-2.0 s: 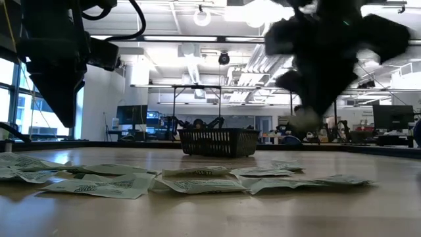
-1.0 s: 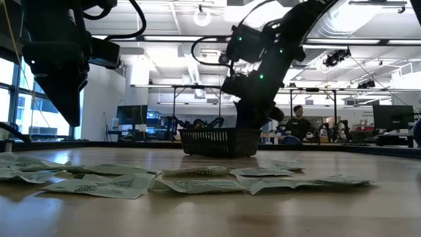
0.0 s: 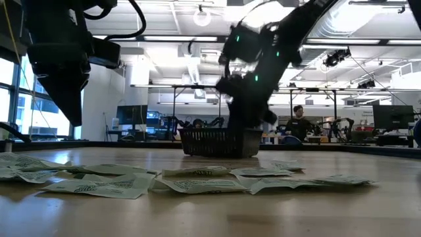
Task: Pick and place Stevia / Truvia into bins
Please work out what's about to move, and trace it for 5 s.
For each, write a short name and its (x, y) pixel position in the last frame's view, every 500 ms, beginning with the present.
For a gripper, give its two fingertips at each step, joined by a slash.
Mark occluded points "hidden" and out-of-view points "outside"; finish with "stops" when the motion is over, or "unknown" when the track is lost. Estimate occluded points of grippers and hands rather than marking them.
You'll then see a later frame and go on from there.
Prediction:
green sweetener packet: (287, 165) (287, 165) (287, 165) (287, 165) (288, 164) (290, 164) (277, 138) (252, 97) hidden hidden hidden
green sweetener packet: (342, 180) (342, 180) (342, 180) (342, 180) (342, 180) (342, 180) (342, 180) (342, 180) (342, 180) (334, 169) (315, 140)
robot's left gripper: (79, 125)/(79, 125) (81, 125)/(80, 125) (80, 125)/(79, 125) (80, 125)/(80, 125) (81, 125)/(80, 125) (79, 125)/(77, 126) (79, 125)/(78, 126) (86, 123)/(85, 124) (85, 124)/(85, 124) (89, 123)/(89, 123) (83, 125)/(81, 124)
robot's right gripper: (225, 138)/(230, 139) (211, 129)/(215, 132) (203, 120)/(208, 123) (284, 102)/(275, 105) (291, 148)/(260, 143) (303, 182)/(276, 177) (296, 166)/(296, 166) (211, 93)/(212, 94) (212, 96)/(216, 103) (342, 95)/(316, 104) (349, 178)/(314, 179)

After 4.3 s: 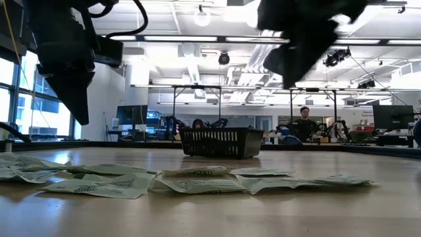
green sweetener packet: (342, 180) (323, 152) (303, 123) (284, 94) (225, 113) hidden hidden hidden hidden hidden hidden
green sweetener packet: (283, 184) (282, 185) (280, 186) (279, 187) (279, 187) (279, 187) (279, 187) (279, 187) (279, 187) (262, 182) (257, 175)
green sweetener packet: (200, 186) (198, 186) (197, 186) (195, 186) (195, 186) (195, 186) (195, 186) (195, 186) (195, 186) (185, 187) (181, 187)
green sweetener packet: (102, 187) (100, 187) (98, 187) (96, 188) (96, 188) (96, 188) (96, 188) (96, 188) (96, 188) (86, 188) (86, 188)
robot's left gripper: (86, 124)/(87, 124) (84, 124)/(83, 124) (76, 126)/(74, 125) (83, 125)/(81, 125) (83, 124)/(82, 125) (80, 129)/(79, 129) (132, 113)/(127, 110) (131, 116)/(126, 114) (127, 117)/(123, 115) (123, 119)/(118, 118) (123, 119)/(118, 118)
robot's right gripper: (298, 79)/(286, 89) (360, 144)/(323, 149) (339, 187)/(315, 186) (282, 95)/(282, 95) (225, 133)/(225, 134) (228, 90)/(231, 95) (290, 74)/(285, 80) (325, 119)/(296, 124) (300, 147)/(252, 148) (288, 198)/(261, 194) (251, 85)/(250, 86)

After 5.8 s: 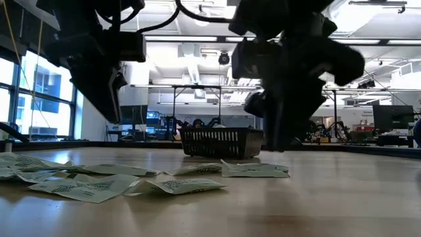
green sweetener packet: (255, 171) (255, 171) (252, 171) (250, 171) (250, 171) (250, 171) (250, 171) (250, 171) (250, 171) (249, 171) (248, 163)
green sweetener packet: (259, 167) (259, 167) (258, 164) (239, 138) (210, 112) (207, 126) hidden hidden hidden hidden hidden
robot's left gripper: (119, 123)/(115, 122) (98, 117)/(92, 119) (79, 137)/(73, 139) (77, 141)/(70, 143) (78, 141)/(72, 143) (78, 141)/(72, 143) (78, 141)/(72, 143) (80, 140)/(73, 142) (77, 141)/(70, 143) stops
robot's right gripper: (274, 150)/(267, 152) (254, 158)/(254, 160) (251, 175)/(255, 174) (200, 106)/(201, 107) (206, 117)/(206, 117) (199, 126)/(202, 127) (186, 95)/(192, 98) (244, 112)/(238, 120) (233, 146)/(233, 146) (241, 165)/(238, 161) (256, 182)/(254, 179)

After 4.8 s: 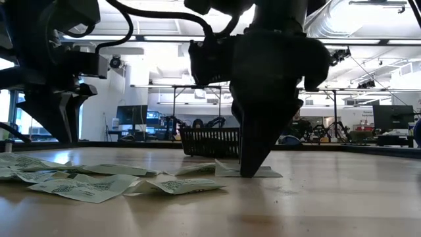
green sweetener packet: (247, 170) (249, 152) (218, 123) hidden hidden hidden hidden hidden hidden hidden hidden
green sweetener packet: (196, 169) (196, 169) (196, 169) (196, 169) (196, 169) (200, 169) (205, 169) (201, 139) (209, 98) (211, 100) (211, 114)
robot's left gripper: (76, 142)/(69, 144) (77, 141)/(69, 143) (80, 140)/(73, 142) (79, 141)/(72, 143) (80, 140)/(73, 142) (80, 140)/(73, 143) (78, 141)/(71, 143) (80, 140)/(74, 142) (89, 137)/(83, 139) (73, 124)/(69, 125) (71, 112)/(66, 110)
robot's right gripper: (251, 183)/(248, 179) (248, 153)/(248, 153) (218, 115)/(218, 115) (207, 125)/(210, 125) (205, 99)/(203, 102) (190, 135)/(182, 132) (195, 169)/(189, 165) (209, 148)/(210, 149) (205, 79)/(206, 79) (223, 124)/(223, 124) (234, 132)/(235, 132)

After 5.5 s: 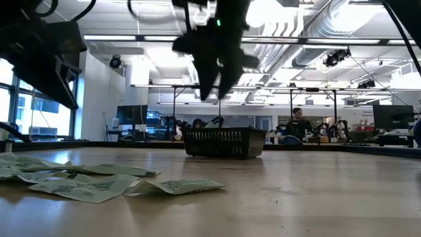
green sweetener packet: (179, 187) (179, 187) (195, 183) (211, 179) (207, 157) (208, 110) hidden hidden hidden hidden hidden
green sweetener packet: (118, 170) (118, 170) (118, 170) (118, 170) (118, 170) (118, 170) (118, 170) (118, 170) (118, 170) (127, 168) (137, 166)
robot's left gripper: (77, 108)/(73, 105) (88, 102)/(83, 100) (83, 110)/(78, 108) (83, 110)/(78, 108) (86, 109)/(82, 108) (79, 116)/(74, 115) (74, 120)/(69, 119) (71, 121)/(66, 121) (77, 117)/(73, 117) stops
robot's right gripper: (205, 99)/(220, 100) (200, 64)/(191, 77) (171, 167)/(168, 162) (233, 196)/(220, 187) (206, 156)/(208, 157) (214, 97)/(215, 97) (212, 119)/(214, 120) (212, 115)/(222, 118) (158, 97)/(169, 110) (126, 151)/(142, 157) (156, 179)/(161, 176)

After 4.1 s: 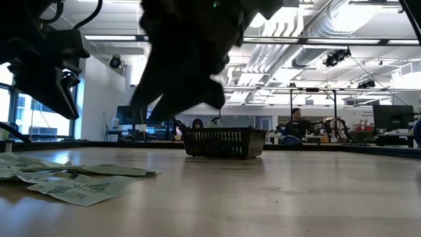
green sweetener packet: (118, 170) (129, 168) (139, 166) (190, 104) (231, 125) hidden hidden hidden hidden hidden hidden
robot's left gripper: (77, 117)/(73, 116) (77, 118)/(72, 117) (77, 118)/(72, 117) (80, 116)/(75, 116) (81, 116)/(77, 115) (81, 116)/(77, 116) (81, 116)/(77, 116) (64, 120)/(56, 119) (64, 121)/(53, 118) (47, 111)/(37, 109) (7, 120)/outside
robot's right gripper: (136, 106)/(150, 121) (126, 160)/(141, 163) (165, 180)/(168, 179) (189, 90)/(190, 90) (232, 124)/(232, 124) (235, 123)/(238, 123) (197, 90)/(206, 97) (142, 96)/(160, 111) (235, 88)/(237, 90) (330, 88)/(323, 91) (331, 93)/(321, 94)

